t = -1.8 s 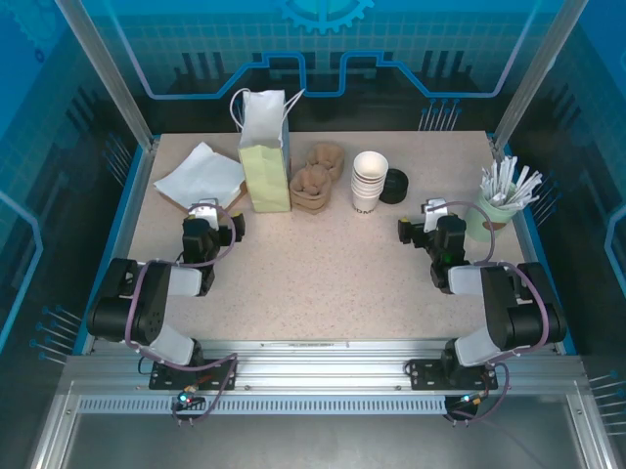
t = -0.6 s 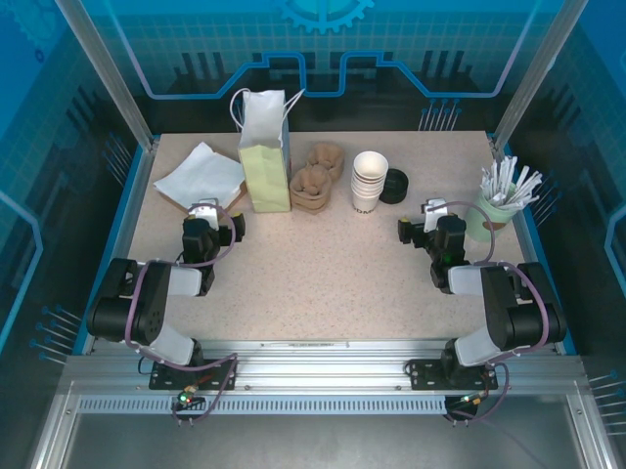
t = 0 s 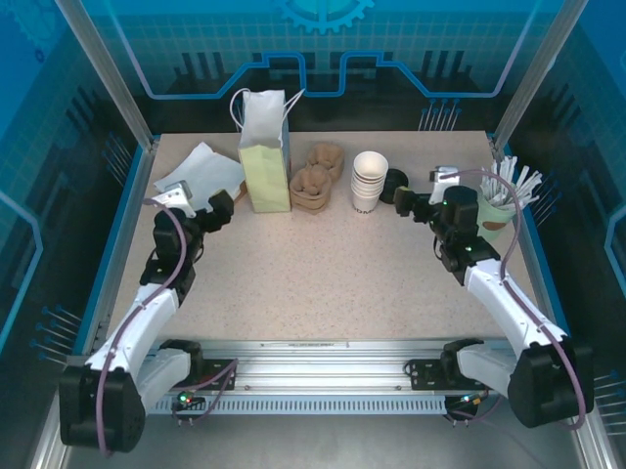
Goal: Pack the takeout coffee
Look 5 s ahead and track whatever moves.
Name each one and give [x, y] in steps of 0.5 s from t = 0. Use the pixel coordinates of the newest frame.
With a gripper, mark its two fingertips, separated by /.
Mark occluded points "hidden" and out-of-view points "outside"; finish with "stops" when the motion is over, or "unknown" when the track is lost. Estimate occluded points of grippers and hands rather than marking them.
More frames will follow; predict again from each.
brown paper cup: [369, 173] [369, 173] [369, 173] [368, 174] [368, 175] [369, 173] [370, 158] [348, 205] [324, 250] [314, 260] [314, 259]
robot's left gripper: [191, 203]/[222, 192] [261, 211]/[289, 214] [299, 197]/[326, 204] [300, 197]/[327, 204] [299, 196]/[327, 204] [299, 197]/[327, 204] [298, 197]/[326, 204] [278, 215]/[308, 221] [253, 225]/[285, 228] [252, 226]/[285, 229] [265, 225]/[295, 228]
robot's right gripper: [404, 188]/[440, 188] [386, 162]/[413, 159] [384, 156]/[397, 155] [382, 161]/[389, 161] [383, 164]/[387, 164] [384, 162]/[386, 162] [385, 148]/[385, 148] [382, 164]/[382, 164] [330, 246]/[330, 246] [323, 252]/[334, 247] [388, 189]/[414, 186]

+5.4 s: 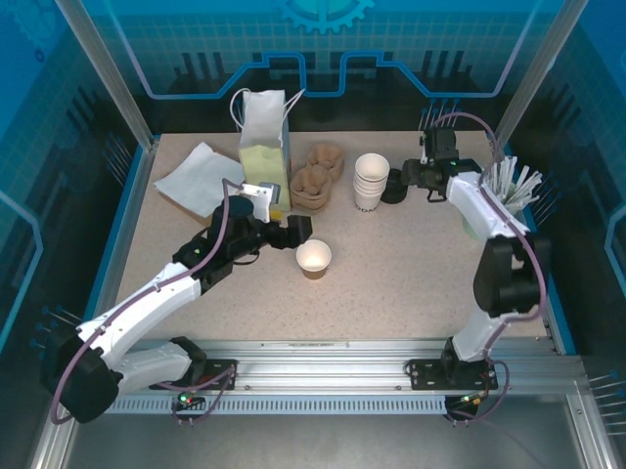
black plastic lid: [393, 182] [393, 182] [393, 181] [393, 179] [394, 175] [364, 170] [335, 166] [316, 163] [313, 164] stops
robot's left gripper: [282, 215]/[310, 220] [282, 215]/[311, 221] [283, 216]/[311, 221] [283, 216]/[312, 221] [283, 216]/[312, 221] [284, 212]/[312, 216] [295, 190]/[309, 182] [303, 173]/[309, 160] [307, 167]/[308, 153] stops
robot's right gripper: [410, 174]/[430, 175] [403, 176]/[415, 177] [403, 180]/[410, 180] [404, 180]/[408, 180] [408, 176]/[411, 176] [434, 152]/[437, 153] [342, 166]/[343, 167] [322, 166]/[323, 167] [318, 168]/[318, 169] stops

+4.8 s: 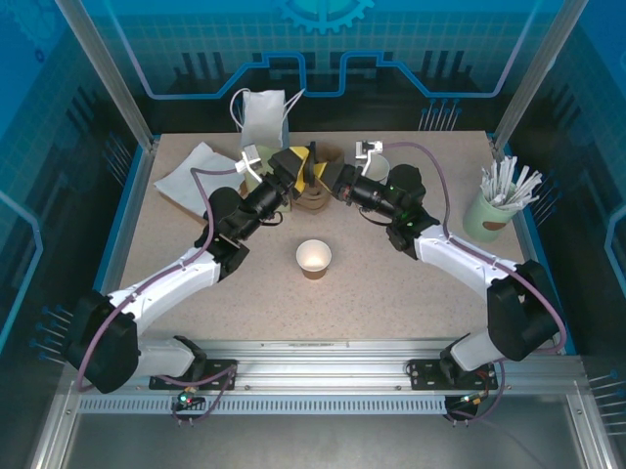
black plastic lid: [311, 164] [310, 166] [301, 198] [309, 231] [314, 252] [315, 255] stops
robot's left gripper: [308, 164]/[307, 151] [307, 167]/[306, 155] [289, 200]/[305, 195] [300, 238]/[321, 246] [302, 239]/[323, 248] [304, 242]/[325, 251] [304, 242]/[326, 253] [307, 243]/[329, 255] stops
robot's right gripper: [314, 169]/[314, 170] [313, 168]/[314, 170] [349, 186]/[363, 189] [362, 224]/[383, 221] [362, 229]/[383, 226] stops

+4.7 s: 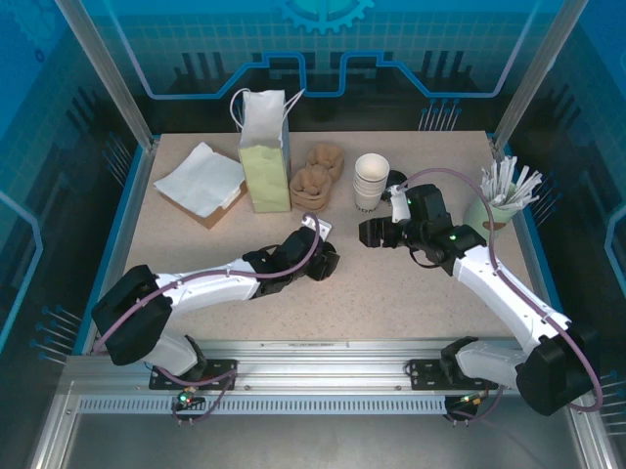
robot's left gripper: [310, 245]/[332, 256] [309, 246]/[330, 256] [307, 247]/[328, 256] [308, 247]/[329, 256] [308, 247]/[331, 258] [306, 246]/[333, 258] [280, 244]/[306, 247] [289, 260]/[307, 258] [294, 258]/[310, 256] stops
robot's right gripper: [362, 229]/[384, 226] [362, 229]/[384, 226] [360, 231]/[382, 228] [360, 231]/[382, 228] [360, 233]/[382, 229] [360, 233]/[383, 230] [333, 246]/[355, 240] [323, 257]/[339, 254] [325, 257]/[335, 256] [327, 255]/[336, 254] [327, 253]/[343, 252]

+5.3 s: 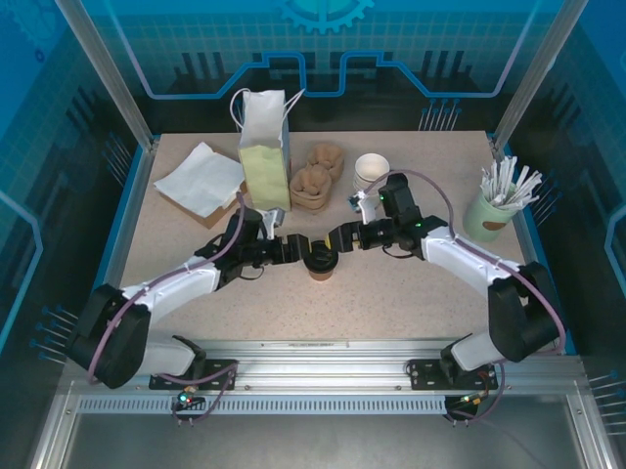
brown paper cup: [321, 261] [321, 261] [325, 262] [357, 273] [374, 275] stops
black plastic lid: [321, 257] [321, 257] [325, 258] [358, 269] [375, 271] stops
robot's left gripper: [290, 249]/[309, 246] [293, 256]/[313, 252] [309, 261]/[325, 256] [342, 268]/[359, 265] [350, 259]/[370, 260] [317, 186]/[341, 195] [310, 171]/[327, 177] stops
robot's right gripper: [327, 241]/[343, 238] [341, 238]/[362, 232] [344, 242]/[366, 236] [353, 240]/[376, 234] [381, 229]/[406, 226] [373, 227]/[399, 220] stops

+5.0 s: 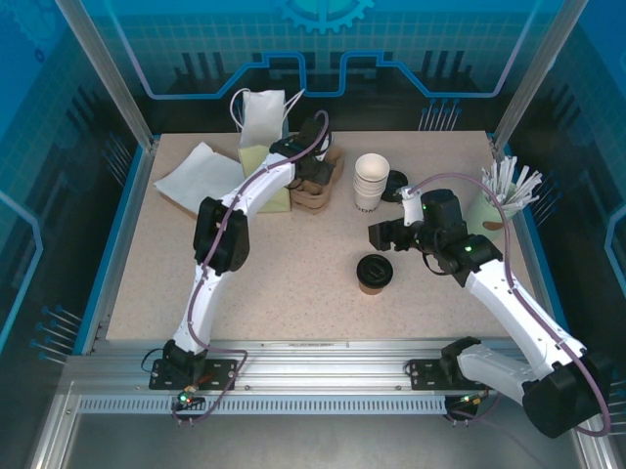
brown pulp cup carrier: [318, 173] [319, 171] [318, 165] [320, 158] [310, 203] [297, 269] [309, 287] [314, 295] stops
robot's left gripper: [310, 170]/[323, 175] [312, 169]/[323, 173] [313, 164]/[323, 167] [315, 157]/[325, 161] [303, 196]/[314, 202] [291, 280]/[300, 286] [307, 292]/[318, 302] [303, 248]/[324, 262] [228, 152]/[255, 150] [230, 135]/[250, 132] [239, 127]/[248, 127]
robot's right gripper: [372, 228]/[399, 221] [372, 233]/[399, 226] [372, 234]/[399, 226] [372, 234]/[399, 227] [376, 233]/[403, 224] [378, 233]/[405, 224] [378, 234]/[406, 225] [366, 233]/[393, 222] [342, 229]/[367, 215] stops

